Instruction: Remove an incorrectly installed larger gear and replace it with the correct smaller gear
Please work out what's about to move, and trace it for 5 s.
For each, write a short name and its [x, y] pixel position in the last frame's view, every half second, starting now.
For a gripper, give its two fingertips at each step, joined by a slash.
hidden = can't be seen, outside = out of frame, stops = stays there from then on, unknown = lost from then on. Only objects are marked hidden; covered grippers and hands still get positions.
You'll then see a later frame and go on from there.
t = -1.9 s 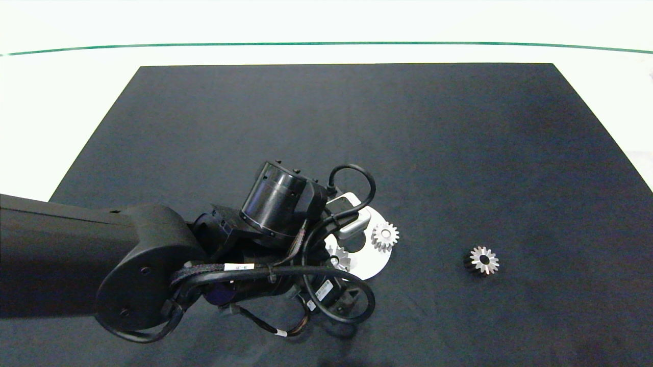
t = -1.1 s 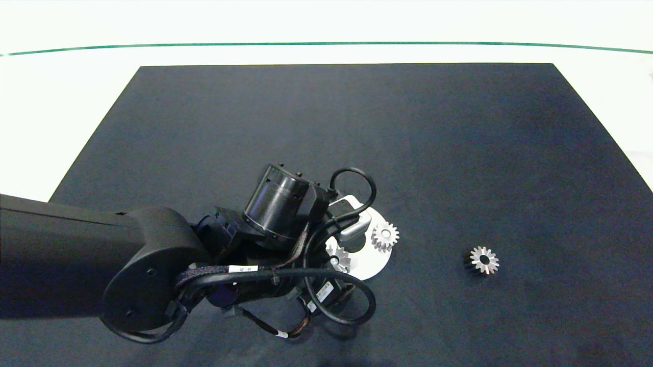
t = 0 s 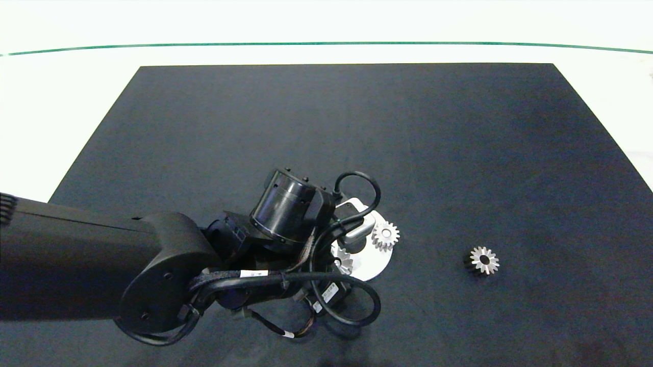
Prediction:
robot's left gripper: [335, 256]/[349, 277] [337, 258]/[348, 275] [341, 253]/[352, 271] [343, 246]/[355, 264] [336, 241]/[349, 260] [320, 226]/[360, 283] [322, 233]/[361, 289] [331, 232]/[370, 285] [328, 242]/[365, 294] [331, 244]/[364, 288] [333, 250]/[359, 286]

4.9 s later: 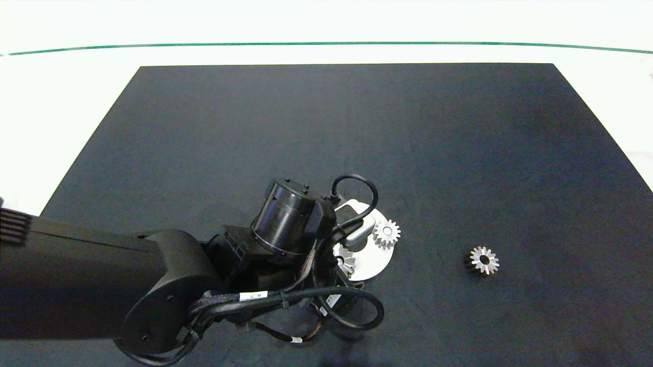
larger silver gear: [341, 261] [341, 261] [342, 262] [342, 263] [341, 260] [340, 257] [332, 252] [299, 240] [259, 233] [241, 237] [234, 245]
robot's left gripper: [333, 249]/[360, 286] [336, 252]/[357, 281] [339, 257]/[354, 279] [341, 262]/[351, 275] [342, 260]/[351, 273] [342, 256]/[352, 269] [338, 253]/[349, 267] [296, 236]/[307, 247] [253, 225]/[264, 234] [224, 217]/[265, 250] [216, 209]/[259, 243]

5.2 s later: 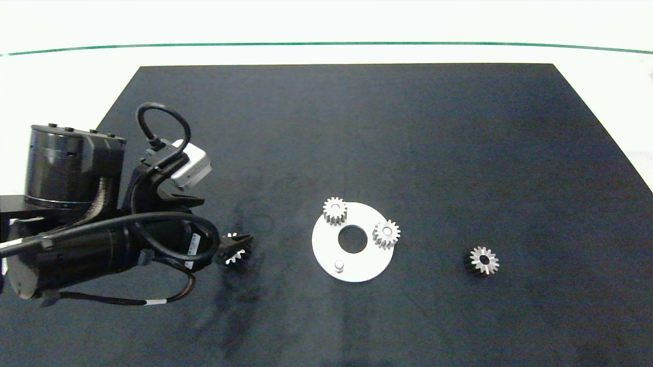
robot's left gripper: [203, 204]/[249, 238] [125, 193]/[185, 224] [50, 192]/[125, 227] [10, 186]/[93, 221] outside/[82, 220] outside/[76, 221] outside/[75, 223] outside/[74, 222] outside/[73, 223] outside/[72, 229] outside/[70, 233]
robot's right gripper: outside [644, 305]/outside [580, 282]/[645, 259] [514, 272]/[568, 246] [483, 271]/[533, 246] [465, 270]/[514, 245] [459, 265]/[505, 244] [462, 265]/[501, 248] [466, 262]/[498, 249] [470, 260]/[494, 251] [474, 259]/[490, 253]

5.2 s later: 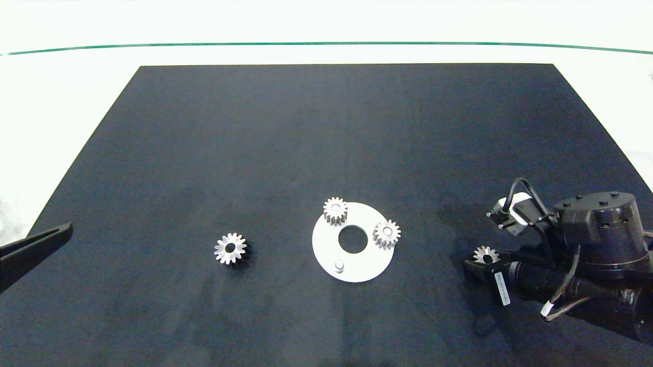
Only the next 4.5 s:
smaller silver gear: [485, 259] [486, 250] [443, 243] [399, 237] [363, 247] [348, 255] [339, 261] stops
robot's left gripper: outside/[69, 233] outside/[68, 242] outside/[57, 246] outside/[37, 246] outside/[17, 249] outside/[5, 250] outside/[3, 250] outside outside/[5, 254] outside/[11, 263]
robot's right gripper: [476, 259]/[489, 254] [476, 252]/[487, 247] [451, 228]/[463, 221] [391, 240]/[402, 231] [356, 250]/[366, 240] [336, 258]/[346, 248] [333, 263]/[343, 253] [310, 281]/[355, 237] [321, 274]/[368, 231] [407, 212]/[464, 183]

